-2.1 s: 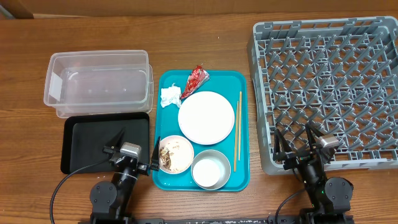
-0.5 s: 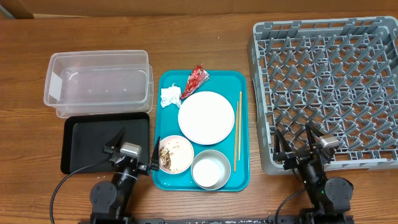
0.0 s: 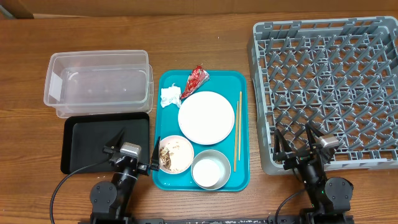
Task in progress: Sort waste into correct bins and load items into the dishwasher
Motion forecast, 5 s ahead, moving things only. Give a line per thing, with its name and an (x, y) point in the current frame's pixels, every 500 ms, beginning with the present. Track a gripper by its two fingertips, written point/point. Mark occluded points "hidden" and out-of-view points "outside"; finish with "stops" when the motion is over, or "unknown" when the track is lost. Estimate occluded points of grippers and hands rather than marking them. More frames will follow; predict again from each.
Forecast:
white cup: (206, 172) (206, 172) (206, 172) (206, 172) (206, 172) (206, 172) (206, 172) (206, 172) (207, 172) (210, 170) (211, 153)
robot's left gripper: (126, 129)/(159, 137) (126, 129)/(159, 137) (126, 129)/(159, 137) (126, 129)/(159, 137) (127, 125)/(160, 135) (122, 124)/(158, 140) (162, 107)/(185, 126) (178, 151)/(203, 159) (187, 159)/(207, 166) (193, 158)/(206, 163) (199, 161)/(199, 161)
robot's right gripper: (278, 130)/(308, 124) (277, 130)/(308, 124) (278, 130)/(308, 124) (280, 129)/(312, 124) (280, 129)/(311, 121) (290, 123)/(326, 115) (277, 109)/(309, 106) (272, 106)/(302, 102) (269, 105)/(298, 106) stops

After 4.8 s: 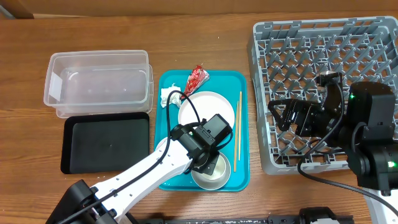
white cup: (211, 169) (210, 129) (216, 104) (217, 106) (216, 106) (253, 107) (299, 108) (292, 128) (287, 129) (280, 131) hidden
robot's left gripper: (201, 163)/(201, 163) (196, 130)/(196, 130) (202, 97)/(202, 97) (205, 101)/(205, 101) (205, 100)/(205, 101) (178, 95)/(188, 91) (109, 126)/(137, 111) (79, 137)/(113, 119) stops
robot's right gripper: (269, 106)/(298, 107) (269, 106)/(297, 107) (246, 118)/(260, 97) (227, 127)/(233, 101) (220, 120)/(224, 103) (234, 118)/(247, 106) (294, 120)/(316, 126) (288, 127)/(308, 134) (282, 127)/(302, 133) (275, 108)/(309, 118) (230, 116)/(260, 111)

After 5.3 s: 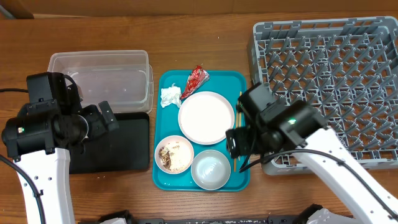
light grey bowl: (211, 169) (211, 169) (211, 169) (212, 170) (212, 170) (217, 167) (255, 112) hidden (355, 58) (358, 58) (351, 59)
robot's right gripper: (228, 148)/(255, 143) (224, 170)/(244, 163) (230, 173)/(237, 170) (227, 167)/(236, 163) (227, 166)/(233, 163) (236, 165)/(236, 165) (257, 115)/(257, 115) (364, 72)/(364, 73) (366, 74)/(366, 74) (370, 67)/(371, 67) (361, 70)/(361, 70)

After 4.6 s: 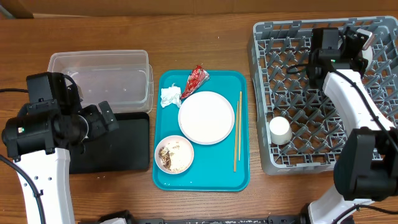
light grey bowl: (359, 57) (349, 59) (336, 64) (320, 75) stops
pale pink plate: (206, 118) (206, 118) (206, 118) (206, 118) (206, 118) (206, 118) (206, 118) (206, 119) (205, 123) (238, 83) (276, 47)
robot's right gripper: (369, 69)/(369, 69) (358, 69)/(358, 69) (339, 67)/(354, 71) (299, 60)/(319, 62) (228, 106)/(245, 104) (222, 129)/(237, 136) (219, 132)/(230, 140) (225, 139)/(227, 140) (230, 138)/(230, 138) (232, 102)/(232, 102) (316, 68)/(316, 68)

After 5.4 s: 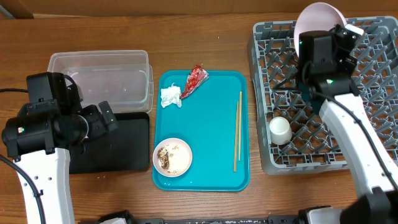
white cup: (280, 131) (280, 131) (280, 131) (280, 131) (280, 131) (280, 131) (280, 131) (282, 133) (284, 135) stops
pale pink plate: (320, 35) (310, 43) (313, 38) (315, 33) (311, 34) (306, 37) (297, 42) (310, 41) (324, 39) (334, 40) (328, 49)
robot's right gripper: (347, 58)/(347, 58) (339, 58)/(339, 58) (344, 48)/(344, 48) (343, 47)/(343, 47) (338, 51)/(339, 51) (324, 55)/(325, 55) (318, 60)/(318, 60) (325, 48)/(325, 48) (353, 46)/(353, 46) (363, 66)/(363, 66) (333, 69)/(351, 73)

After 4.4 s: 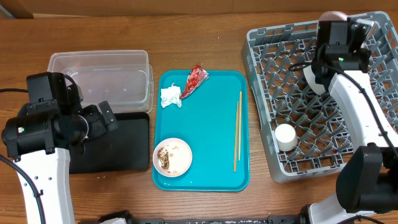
pale pink plate: (335, 39) (329, 47) (323, 56) (320, 61) (320, 61) stops
wooden chopstick: (236, 136) (236, 136) (236, 136) (236, 136) (236, 136) (236, 136) (236, 136) (236, 136) (236, 136) (234, 139) (246, 65)
robot's right gripper: (366, 59)/(366, 59) (342, 71)/(358, 75) (308, 71)/(328, 72) (257, 90)/(258, 90) (259, 87)/(259, 87) (252, 89)/(260, 89) (226, 123)/(236, 121) (233, 129)/(241, 128) (234, 133)/(240, 132) (236, 135)/(237, 135) (256, 67)/(256, 67)

